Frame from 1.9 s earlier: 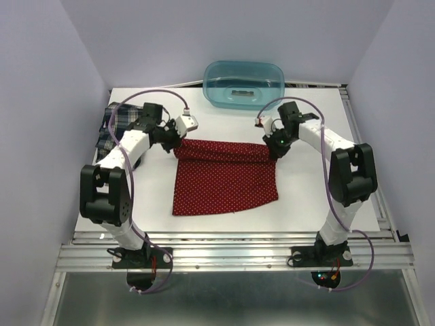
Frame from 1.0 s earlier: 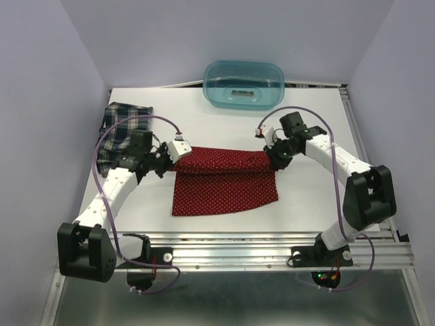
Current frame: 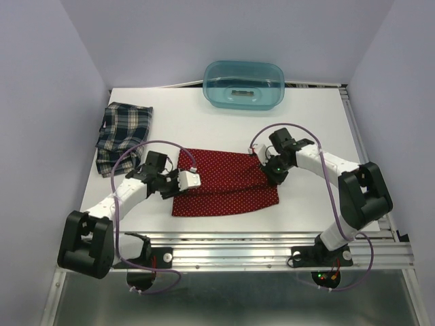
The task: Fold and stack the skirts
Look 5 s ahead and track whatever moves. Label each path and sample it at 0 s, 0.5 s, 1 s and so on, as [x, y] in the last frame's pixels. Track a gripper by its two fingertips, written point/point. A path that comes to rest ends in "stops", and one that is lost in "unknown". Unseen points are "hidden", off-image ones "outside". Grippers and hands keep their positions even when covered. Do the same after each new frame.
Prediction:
red polka-dot skirt: [225, 183] [226, 183] [226, 185] [225, 187] [225, 188] [225, 189] [225, 189] [227, 184] [225, 176] stops
robot's left gripper: [178, 186]/[179, 192] [178, 185]/[178, 185] [176, 190]/[176, 190] [176, 202]/[176, 202] [174, 197]/[174, 197] [173, 197]/[173, 209] [187, 177]/[190, 184] [196, 174]/[199, 177] [215, 134]/[219, 138] [196, 150]/[201, 156] [229, 201]/[230, 212]
robot's right gripper: [270, 184]/[270, 184] [272, 183]/[272, 183] [275, 182]/[275, 182] [274, 194]/[274, 194] [275, 187]/[275, 187] [272, 201]/[276, 188] [255, 178]/[259, 171] [265, 194]/[268, 187] [238, 210]/[243, 202] [253, 186]/[259, 179] [264, 184]/[271, 180]

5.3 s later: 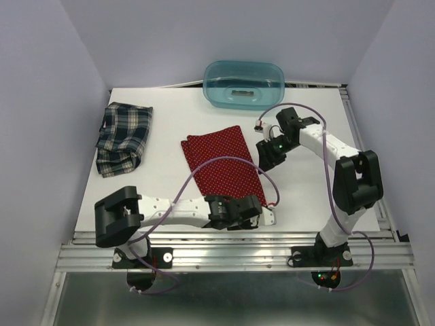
red polka-dot skirt: [224, 173] [224, 173] [224, 175] [223, 180] [222, 183] [222, 183] [221, 186] [221, 189] [219, 189] stops
robot's left gripper: [237, 210]/[238, 220] [241, 214]/[242, 223] [242, 216]/[242, 218] [239, 220]/[239, 221] [233, 211]/[233, 212] [234, 214]/[234, 215] [234, 216]/[233, 217] [230, 187]/[230, 188] [219, 169]/[219, 171] [219, 161]/[219, 162] [216, 161]/[217, 163]
robot's right gripper: [258, 173]/[264, 170] [254, 169]/[259, 166] [243, 175]/[248, 171] [239, 191]/[243, 188] [237, 204]/[240, 199] [215, 151]/[221, 142] [217, 151]/[223, 146] [220, 169]/[222, 166] [223, 175]/[224, 173] [222, 176]/[224, 174] [221, 173]/[225, 168]

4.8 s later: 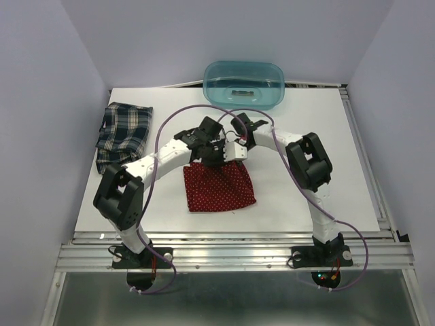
robot's left gripper: [217, 160]/[217, 161] [217, 160]/[217, 162] [215, 133]/[218, 145] [208, 161]/[211, 165] [194, 167]/[197, 168] [181, 143]/[192, 149] [188, 144]/[197, 156] [195, 159]/[199, 165] [189, 180]/[192, 184] [185, 160]/[194, 169] [185, 156]/[197, 165]
robot's right gripper: [223, 176]/[224, 173] [221, 159]/[229, 151] [247, 134]/[259, 129] [229, 162]/[234, 158] [230, 179]/[234, 176] [228, 164]/[236, 160] [240, 171]/[251, 166] [245, 165]/[255, 160] [233, 148]/[243, 143] [223, 154]/[232, 150] [221, 161]/[221, 161]

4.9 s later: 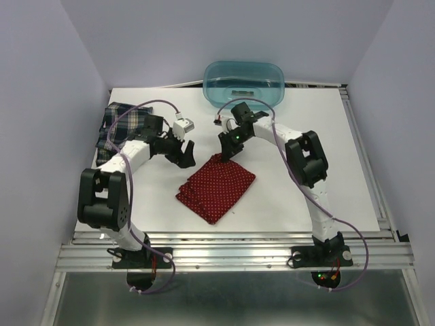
red polka-dot skirt: [216, 187] [215, 186] [214, 187] [213, 185] [212, 184] [211, 181] [210, 178] [200, 172] [178, 159] [170, 157] [175, 162]
robot's left gripper: [184, 154]/[196, 164] [189, 153]/[198, 160] [198, 150]/[202, 161] [201, 152]/[204, 165] [204, 157]/[204, 171] [204, 158]/[205, 169] [206, 167]/[207, 176] [204, 168]/[205, 173] [177, 151]/[182, 156] [158, 137]/[164, 141] [194, 149]/[199, 154]
robot's right gripper: [222, 161]/[223, 161] [219, 157]/[219, 157] [215, 159]/[215, 159] [214, 160]/[214, 160] [210, 158]/[210, 158] [210, 152]/[210, 152] [207, 152]/[207, 152] [205, 155]/[209, 145] [226, 128]/[238, 115] [225, 137]/[236, 124] [241, 128]/[254, 120]

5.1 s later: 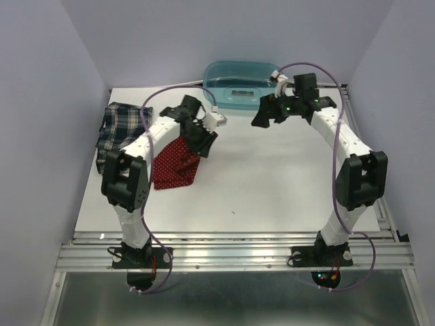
red polka-dot skirt: [175, 163] [212, 168] [248, 173] [246, 174] [246, 175] [240, 169] [231, 162] [226, 158] [225, 157] [225, 162] [228, 180]
robot's left gripper: [203, 152]/[208, 157] [256, 162]/[263, 171] [263, 156]/[275, 173] [212, 152]/[220, 156] [211, 164]/[218, 166] [209, 146]/[215, 149] [192, 134]/[206, 146] [229, 172]/[234, 188] [241, 184]/[244, 203] [242, 195]/[242, 195] [241, 213]/[241, 213]
robot's right gripper: [251, 123]/[264, 117] [275, 124]/[290, 120] [274, 132]/[285, 129] [243, 158]/[248, 154] [275, 183]/[276, 181] [291, 176]/[296, 168] [268, 184]/[273, 179] [275, 183]/[278, 180] [281, 164]/[286, 162] [278, 153]/[283, 152] [247, 135]/[253, 133]

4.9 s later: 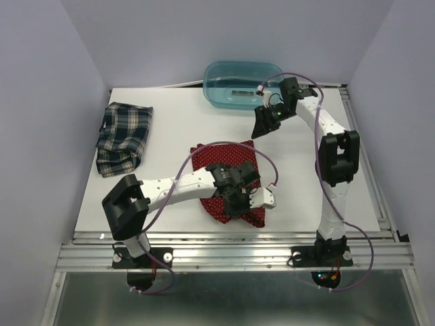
red polka-dot skirt: [228, 182] [227, 175] [224, 170] [224, 169] [224, 168] [224, 168] [223, 167] [203, 163] [173, 147] [149, 130] [141, 125]
robot's left gripper: [238, 216]/[238, 216] [236, 162]/[236, 162] [221, 151]/[223, 156] [189, 124]/[204, 136] [190, 172]/[204, 174] [190, 172]/[204, 172] [202, 166]/[202, 166] [183, 159]/[183, 159] [154, 134]/[154, 134] [132, 116]/[132, 116] [118, 114]/[118, 114]
robot's right gripper: [252, 137]/[258, 135] [237, 148]/[242, 146] [241, 142]/[253, 136] [255, 126]/[264, 123] [244, 162]/[258, 158] [245, 168]/[260, 166] [244, 168]/[251, 168] [236, 167]/[252, 166] stops

